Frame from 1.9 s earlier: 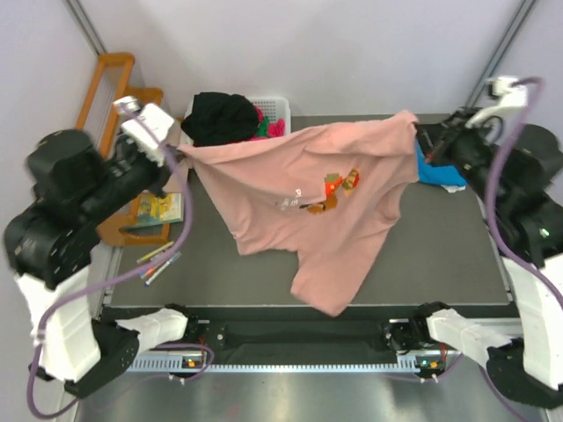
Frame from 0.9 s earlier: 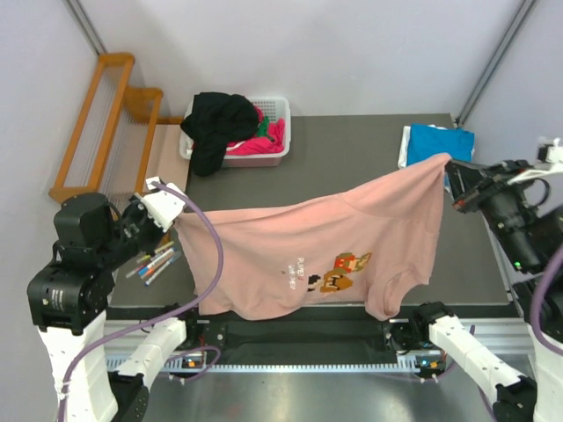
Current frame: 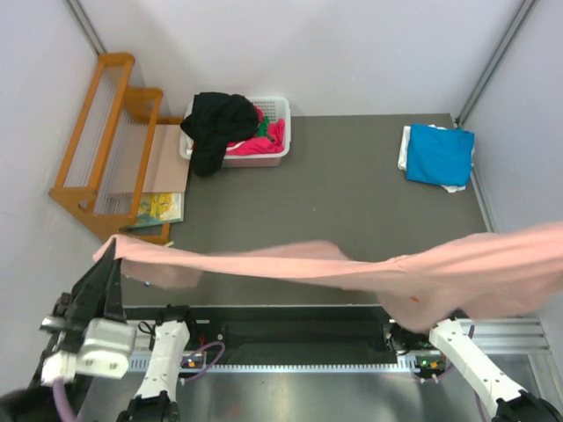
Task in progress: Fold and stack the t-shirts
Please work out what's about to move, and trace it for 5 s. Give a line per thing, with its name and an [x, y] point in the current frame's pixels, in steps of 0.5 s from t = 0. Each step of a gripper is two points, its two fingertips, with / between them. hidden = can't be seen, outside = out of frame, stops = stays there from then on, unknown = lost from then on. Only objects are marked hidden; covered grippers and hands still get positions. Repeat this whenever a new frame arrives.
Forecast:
pink printed t-shirt: [352, 271] [305, 267] [302, 244] [300, 235] [299, 218] [297, 226] [296, 238] [296, 243] stops
robot's left gripper: [120, 231]/[120, 231] [163, 189]/[163, 189] [192, 196]/[192, 196] [205, 181]/[205, 181] [206, 162]/[206, 162] [208, 176]/[208, 176] [204, 206]/[204, 206] [203, 208]/[203, 208] [195, 206]/[213, 223] [212, 203]/[231, 219] [226, 209]/[244, 221]
robot's right gripper: outside [438, 147]/[439, 147] [407, 130]/[408, 130] [403, 124]/[404, 124] [400, 116]/[401, 117] [399, 145]/[399, 145] [395, 178]/[395, 178] [391, 217]/[393, 218] [384, 214]/[405, 221] [360, 203]/[374, 207] [349, 212]/[359, 215]

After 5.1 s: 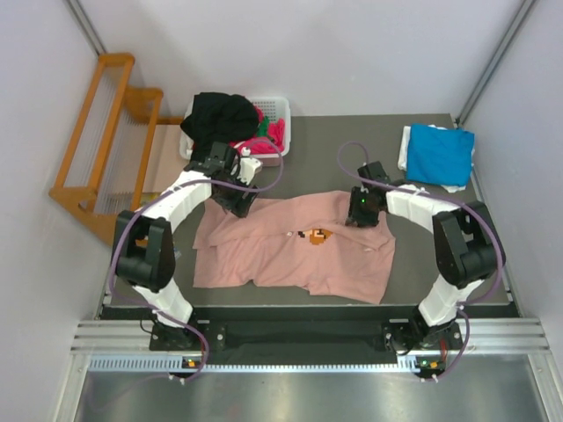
robot's left gripper: [228, 203]/[246, 215] [231, 202]/[248, 214] [229, 200]/[247, 212] [224, 196]/[242, 210] [217, 199]/[235, 213] [203, 206]/[223, 215] [204, 205]/[223, 214] [201, 201]/[221, 210] [200, 201]/[220, 210] [195, 194]/[215, 205] [194, 194]/[213, 206]
robot's right gripper: [347, 223]/[357, 225] [353, 241]/[363, 242] [356, 226]/[365, 227] [360, 217]/[368, 219] [360, 228]/[366, 229] [341, 234]/[347, 235] [335, 239]/[342, 239] [360, 207]/[367, 208] [352, 220]/[358, 221] [370, 211]/[376, 213] [391, 192]/[395, 194]

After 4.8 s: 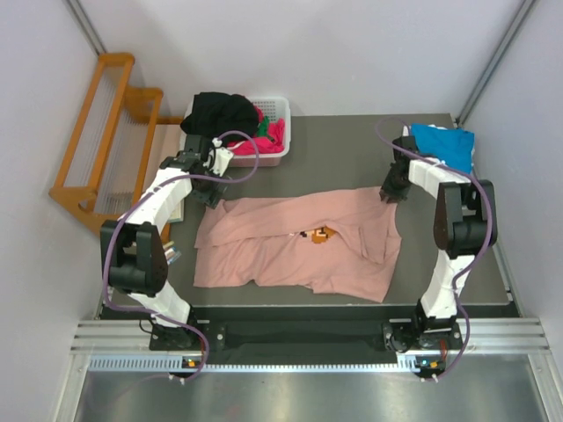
pink printed t-shirt: [300, 242] [310, 236] stops
robot's right gripper: [384, 200]/[388, 202] [387, 187]/[399, 192] [368, 211]/[382, 214] [367, 223]/[380, 226] [349, 233]/[362, 234] [369, 218]/[381, 220] [377, 217]/[388, 219] [380, 216]/[389, 218] [372, 220]/[381, 222] [362, 222]/[371, 223] [365, 222]/[374, 223]

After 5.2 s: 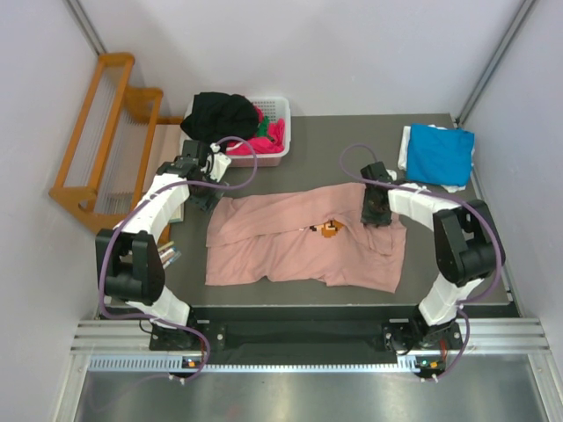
robot's right gripper: [369, 223]/[378, 225] [381, 220]/[388, 222] [380, 224]/[388, 225] [376, 217]/[383, 218] [371, 219]/[378, 220] [362, 222]/[368, 223] [348, 231]/[354, 232] [339, 229]/[345, 228] [344, 227]/[350, 227] [349, 232]/[356, 232] [331, 227]/[351, 226]

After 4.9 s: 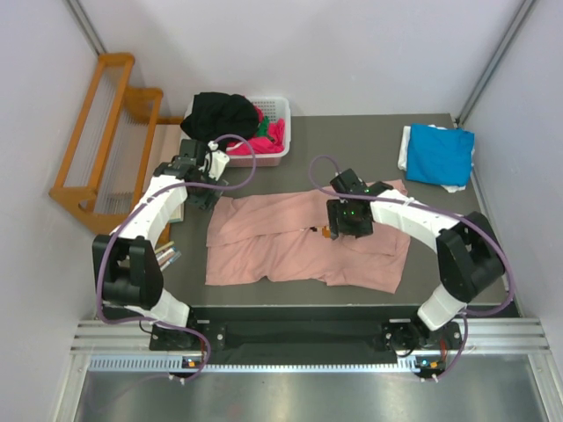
pink printed t-shirt: [310, 236] [310, 236] [306, 235] [292, 236] [293, 235] [302, 231] [304, 230] [304, 230] [304, 230] [305, 229] [306, 225]
robot's left gripper: [189, 197]/[209, 209] [218, 205]/[234, 213] [218, 203]/[233, 208] [182, 214]/[198, 217] [198, 188]/[216, 195] [195, 187]/[214, 194] [211, 198]/[229, 207] [223, 222]/[238, 230] [214, 216]/[229, 222] [213, 217]/[228, 223] [213, 202]/[228, 208]
robot's right gripper: [335, 237]/[355, 235] [332, 189]/[351, 191] [342, 202]/[360, 205] [344, 199]/[362, 204] [342, 198]/[360, 203] [368, 188]/[384, 196] [376, 185]/[392, 192] [355, 187]/[372, 192] [356, 192]/[373, 198] [358, 191]/[374, 198] [360, 184]/[375, 192]

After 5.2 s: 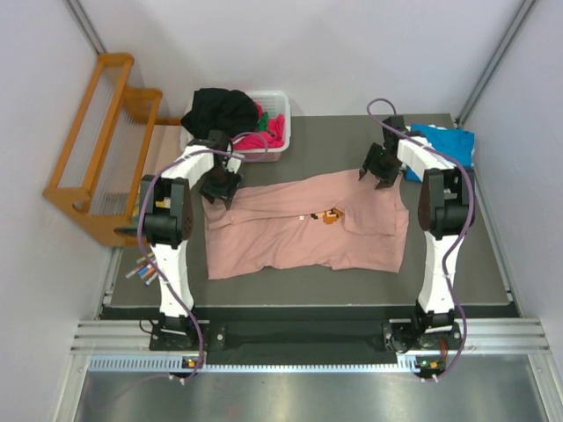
robot's left gripper: [213, 203]/[228, 208] [208, 197]/[224, 202] [206, 200]/[224, 213] [197, 264]/[209, 278] [202, 258]/[214, 271] [209, 255]/[220, 268] [208, 262]/[218, 275] stops
robot's right gripper: [361, 180]/[377, 188] [361, 179]/[380, 188] [340, 186]/[366, 189] [346, 275]/[371, 273] [345, 275]/[369, 273] [339, 262]/[363, 261] [351, 266]/[376, 267] [374, 268]/[400, 274] [383, 266]/[407, 274] [386, 263]/[399, 269] [388, 260]/[408, 269]

